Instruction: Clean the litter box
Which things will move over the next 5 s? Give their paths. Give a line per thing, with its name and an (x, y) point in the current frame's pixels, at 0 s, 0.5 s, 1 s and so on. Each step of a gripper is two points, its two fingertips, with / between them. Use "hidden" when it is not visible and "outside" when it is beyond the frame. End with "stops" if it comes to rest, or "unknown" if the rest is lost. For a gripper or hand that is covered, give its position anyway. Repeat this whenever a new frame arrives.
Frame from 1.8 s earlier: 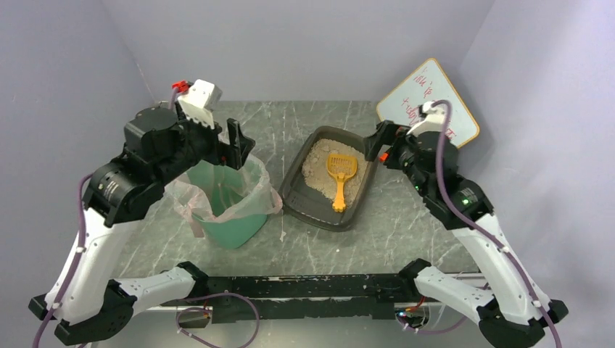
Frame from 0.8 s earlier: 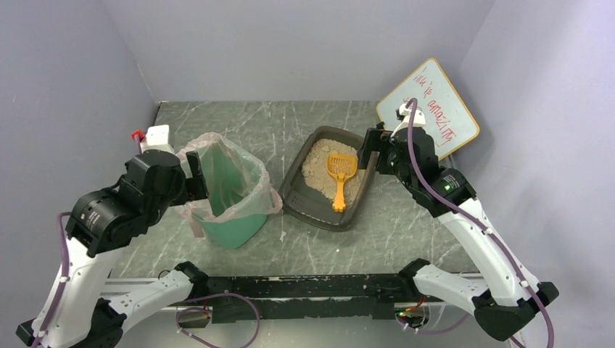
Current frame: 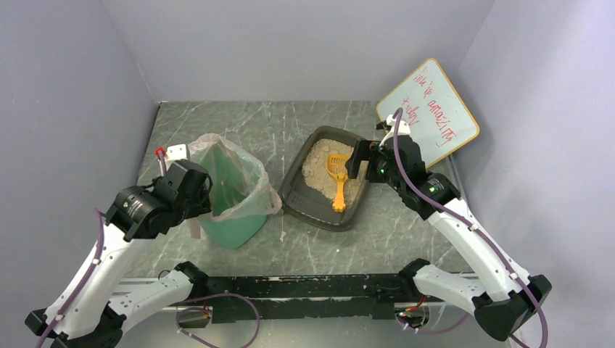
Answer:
green bin with plastic liner: (228, 192) (240, 187) (241, 174) (232, 156) (232, 150) (227, 151) (225, 151) (225, 151) (225, 151) (225, 151) (219, 152)
robot's left gripper: (183, 206)/(204, 201) (196, 201)/(199, 200) (205, 163)/(205, 163) (187, 141)/(188, 141) (193, 140)/(196, 140) (166, 124)/(196, 117) (224, 115)/(257, 117) (293, 140)/(320, 152) (295, 141)/(317, 149) (290, 159)/(306, 165) (293, 168)/(297, 170)
robot's right gripper: (347, 163)/(376, 165) (342, 166)/(370, 168) (344, 167)/(371, 170) (349, 177)/(377, 181) (350, 185)/(379, 189) (356, 184)/(385, 190) (360, 182)/(390, 190) (363, 191)/(392, 200) (359, 197)/(385, 207) (354, 194)/(378, 204) (357, 200)/(368, 206)

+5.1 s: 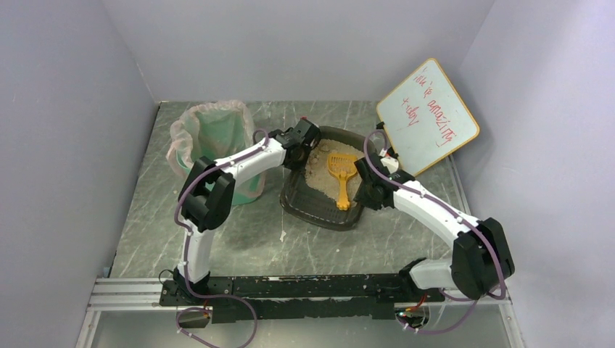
orange slotted litter scoop: (342, 176) (339, 174) (340, 175) (340, 175) (340, 175) (340, 174) (340, 167) (339, 165) (324, 170) (312, 178) (307, 182)
robot's left gripper: (294, 169)/(296, 170) (291, 176)/(293, 176) (286, 185)/(300, 188) (284, 181)/(305, 186) (285, 159)/(312, 165) (277, 155)/(305, 162) (265, 155)/(293, 163) (256, 148)/(286, 156) (260, 112)/(292, 122) (260, 154)/(287, 166) (268, 173)/(287, 180)
robot's right gripper: (360, 200)/(366, 203) (361, 193)/(366, 195) (364, 185)/(379, 190) (348, 174)/(370, 178) (341, 186)/(359, 186) (342, 190)/(353, 189) (343, 182)/(347, 182) (345, 187)/(350, 186) (329, 194)/(332, 190) stops

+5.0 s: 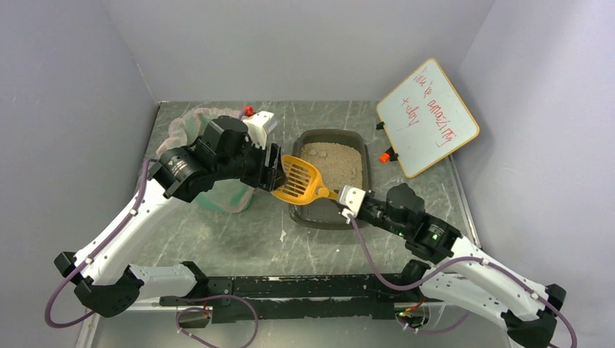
orange slotted litter scoop: (307, 183) (307, 183) (296, 170) (282, 146) (285, 137) (292, 141) (298, 149) stops
robot's left gripper: (269, 173)/(287, 180) (285, 178)/(286, 178) (280, 170)/(280, 170) (256, 141)/(256, 141) (259, 135)/(259, 135) (267, 137)/(268, 137) (273, 147)/(273, 147) stops
robot's right gripper: (331, 198)/(333, 192) (333, 199)/(335, 193) (334, 200)/(343, 184) (328, 183)/(355, 167) (329, 150)/(343, 151) (333, 152)/(340, 153) (339, 154)/(339, 153) (340, 158)/(339, 157) stops

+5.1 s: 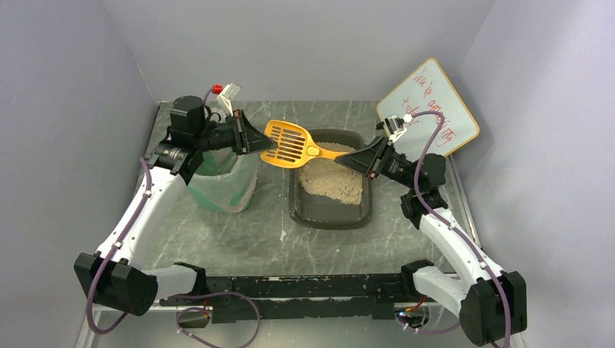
orange slotted litter scoop: (302, 146) (302, 147) (308, 144) (335, 152) (348, 176) (341, 188) (333, 185) (332, 184) (327, 182) (321, 180) (319, 174)
robot's left gripper: (276, 145)/(276, 145) (276, 146)/(276, 146) (267, 144)/(280, 143) (244, 128)/(266, 129) (239, 140)/(262, 140) (241, 144)/(264, 145) stops
robot's right gripper: (336, 158)/(335, 158) (337, 157)/(336, 156) (341, 154)/(341, 155) (362, 153)/(365, 154) (368, 183)/(371, 185) (350, 185)/(353, 188) (343, 186)/(346, 188) (345, 184)/(348, 187) (339, 186)/(342, 188) (335, 183)/(337, 186) (333, 179)/(335, 182)

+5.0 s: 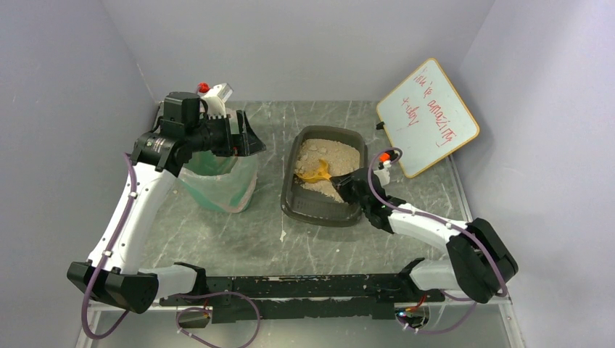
orange slotted litter scoop: (319, 174) (320, 171) (324, 174) (324, 167) (322, 159) (321, 162) (324, 170) (330, 172) (333, 171) (338, 170) (338, 168)
robot's right gripper: (333, 179)/(335, 182) (334, 179)/(335, 182) (340, 182)/(341, 185) (338, 168)/(341, 171) (332, 167)/(334, 170) (330, 172)/(332, 174) (337, 180)/(338, 182) (343, 183)/(345, 185) (349, 186)/(351, 188) (355, 187)/(357, 189) (360, 190)/(360, 191)

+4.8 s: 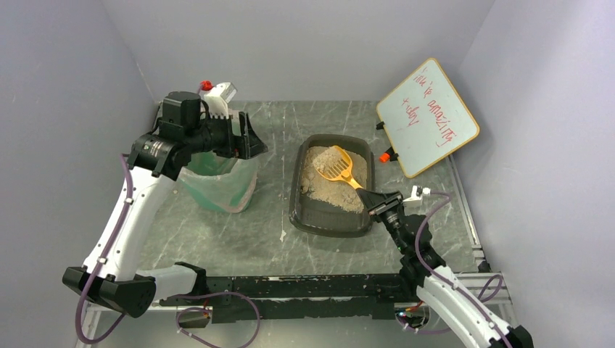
green bin with plastic liner: (209, 160) (209, 160) (209, 160) (209, 160) (209, 160) (209, 160) (222, 160) (231, 160) (224, 161) stops
orange slotted litter scoop: (338, 168) (337, 168) (337, 164) (336, 162) (335, 159) (335, 156) (339, 154) (341, 153) stops
robot's left gripper: (245, 145)/(267, 148) (243, 143)/(265, 146) (243, 143)/(265, 148) (244, 144)/(266, 149) (233, 145)/(258, 148) (235, 154)/(260, 155) (257, 157)/(266, 158) (272, 156)/(279, 157) (264, 156)/(280, 158) (252, 159)/(271, 162) (259, 163)/(259, 163)
robot's right gripper: (358, 189)/(359, 190) (359, 191)/(359, 193) (360, 188)/(360, 190) (360, 185)/(360, 187) (361, 183)/(360, 185) (362, 181)/(361, 182) (367, 178)/(366, 179) stops

